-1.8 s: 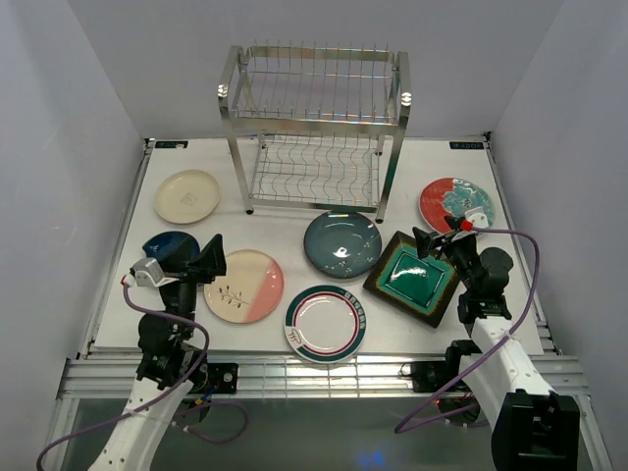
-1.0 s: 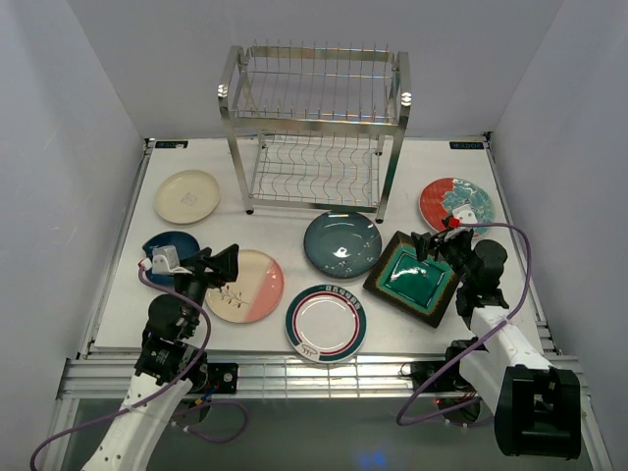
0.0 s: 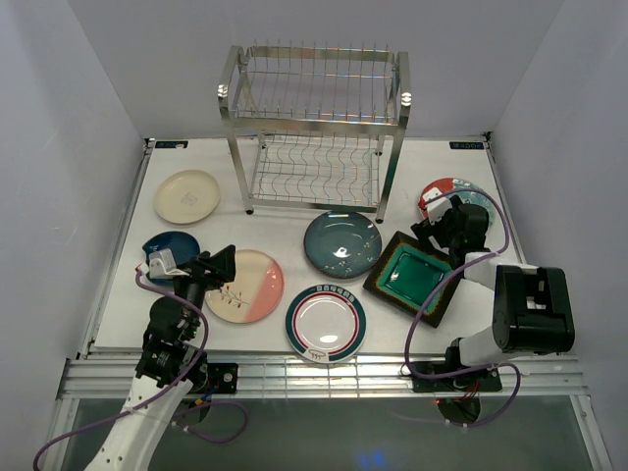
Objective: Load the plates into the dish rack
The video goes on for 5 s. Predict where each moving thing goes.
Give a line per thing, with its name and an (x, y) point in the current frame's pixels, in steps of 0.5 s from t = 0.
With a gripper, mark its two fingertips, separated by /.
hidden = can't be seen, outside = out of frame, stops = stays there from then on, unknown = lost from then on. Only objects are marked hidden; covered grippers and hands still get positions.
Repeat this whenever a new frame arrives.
red and teal floral plate: (457, 205) (457, 205) (460, 204) (462, 203) (459, 203) (450, 204) (452, 194) (460, 181) (465, 185) (470, 185) (470, 145)
robot's left gripper: (208, 251)/(231, 245) (208, 251)/(231, 245) (208, 251)/(231, 245) (208, 251)/(231, 245) (207, 251)/(231, 245) (208, 251)/(231, 245) (208, 251)/(232, 245) (212, 250)/(235, 245) (240, 248)/(260, 252) (256, 249)/(274, 257) (251, 244)/(270, 254)
robot's right gripper: (424, 232)/(450, 214) (431, 227)/(452, 211) (434, 228)/(450, 214) (441, 225)/(445, 221) (440, 220)/(443, 217) (434, 207)/(436, 206) (441, 192)/(443, 192) (454, 162)/(456, 162) (463, 169)/(464, 169) (472, 165)/(474, 165) (480, 123)/(482, 123)

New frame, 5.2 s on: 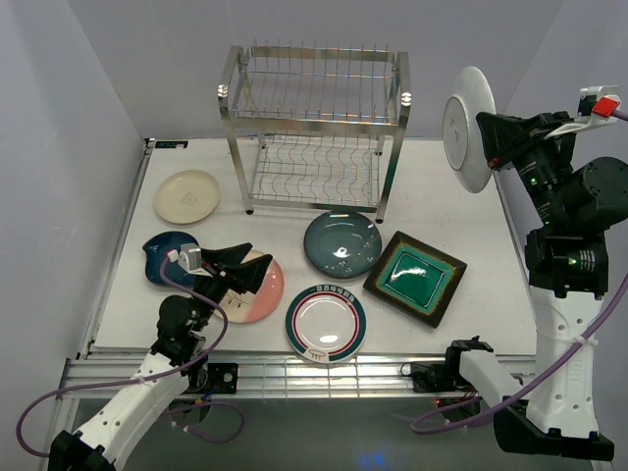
red and teal floral plate: (471, 130) (457, 107) (457, 63) (447, 42) (422, 39) (387, 47) (386, 45) (385, 43) (392, 52) (392, 61) (388, 64)
robot's left gripper: (251, 244)/(270, 254) (249, 243)/(269, 253) (250, 245)/(270, 254) (247, 243)/(268, 249) (242, 241)/(263, 245) stops
robot's right gripper: (482, 111)/(484, 111) (476, 85)/(477, 85) (481, 38)/(483, 38) outside outside (411, 6)/(412, 7) (405, 3)/(406, 4) (400, 1)/(402, 2) (406, 11)/(408, 12) (405, 23)/(406, 24) (393, 28)/(395, 28)

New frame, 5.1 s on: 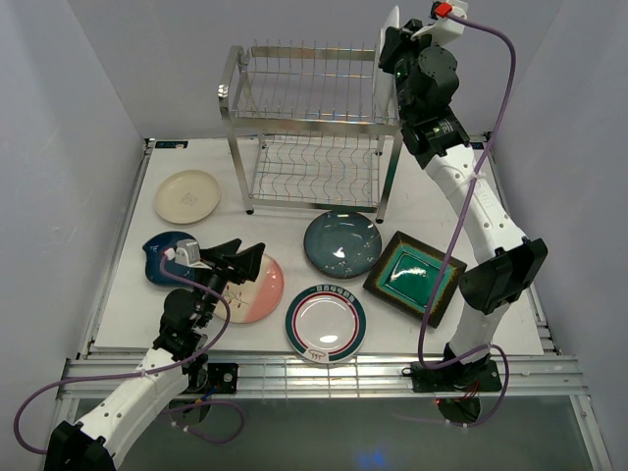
red and teal floral plate: (388, 64) (381, 63) (374, 62) stops
robot's left gripper: (240, 239)/(262, 243) (240, 239)/(262, 243) (240, 239)/(262, 243) (242, 241)/(263, 245) (248, 245)/(265, 245) (253, 254)/(271, 250) (252, 254)/(271, 251) (263, 261)/(282, 254) (274, 259)/(295, 255) (290, 258)/(307, 248) (301, 252)/(314, 243)
robot's right gripper: (393, 28)/(395, 29) (390, 17)/(401, 20) (396, 18)/(413, 21) (414, 101)/(459, 100) (412, 188)/(450, 178) (421, 207)/(459, 195) (419, 210)/(457, 198) (408, 218)/(443, 203) (403, 226)/(436, 209) stops

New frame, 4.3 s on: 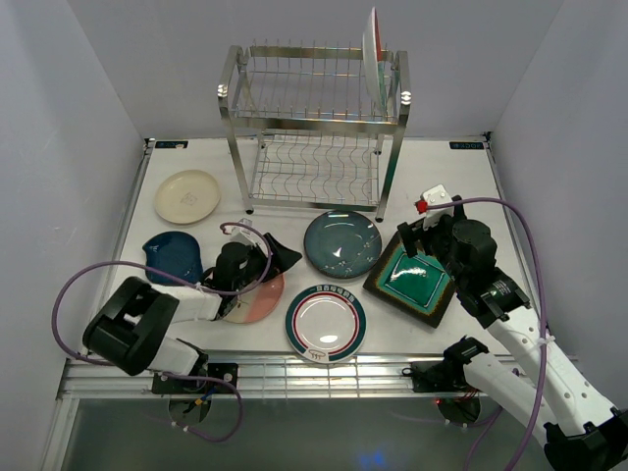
dark teal round plate with blossoms: (342, 244) (342, 244) (342, 244) (343, 244) (340, 245) (323, 252) (307, 258) (301, 257) (297, 253) (299, 239) (301, 224)
white plate with green and red rim: (326, 324) (326, 324) (326, 324) (326, 324) (326, 325) (325, 331) (326, 338) stops
robot's left gripper: (281, 264)/(300, 255) (298, 252)/(311, 243) (309, 254)/(322, 245) (310, 253)/(317, 249) (311, 250)/(311, 250) (294, 257)/(294, 257) (276, 263)/(276, 263) (269, 262)/(269, 262) (263, 266)/(263, 266) (264, 244)/(264, 244) (265, 227)/(265, 227)

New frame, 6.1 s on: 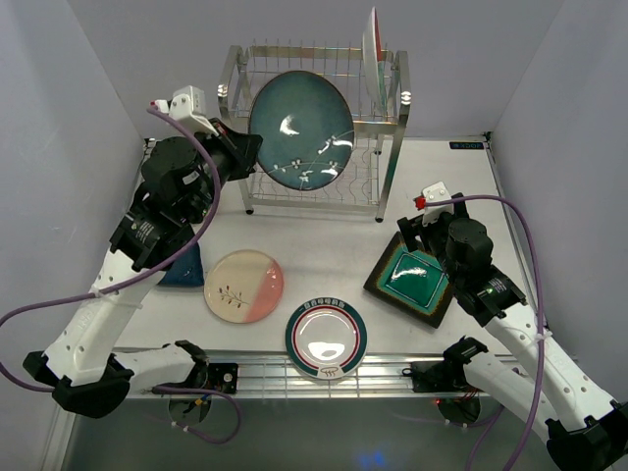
dark teal round plate with blossoms: (301, 131) (302, 84) (290, 60) (297, 28) (297, 16) (327, 29) (327, 27) (339, 41) (342, 48) (345, 56) (346, 52)
robot's left gripper: (257, 135)/(257, 135) (261, 93)/(261, 93) (252, 64)/(252, 64) (264, 41)/(264, 41) (269, 28)/(269, 28) (300, 40)/(300, 40) (306, 39)/(306, 39) (318, 51)/(318, 51) (327, 57)/(327, 57) stops

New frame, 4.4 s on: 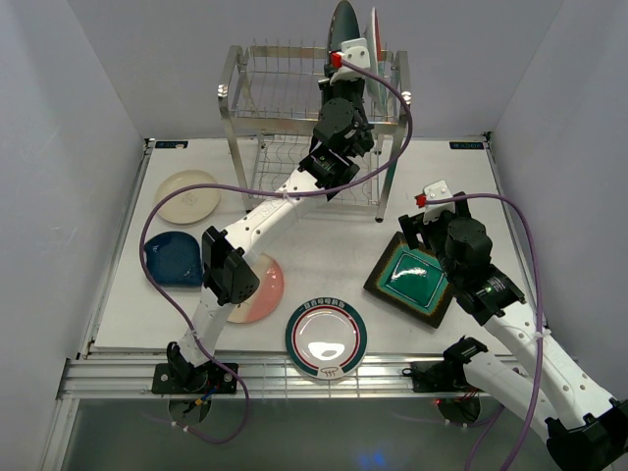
dark teal round plate with blossoms: (344, 57) (345, 53) (346, 50) (347, 50) (346, 47) (353, 44) (351, 42) (348, 45) (352, 56) stops
robot's left gripper: (330, 64)/(330, 64) (331, 61)/(331, 61) (332, 59)/(332, 59) (336, 60)/(336, 60) (335, 58)/(335, 58) (341, 56)/(341, 56) (334, 56)/(334, 56) (334, 59)/(334, 59) (342, 69)/(342, 69) stops

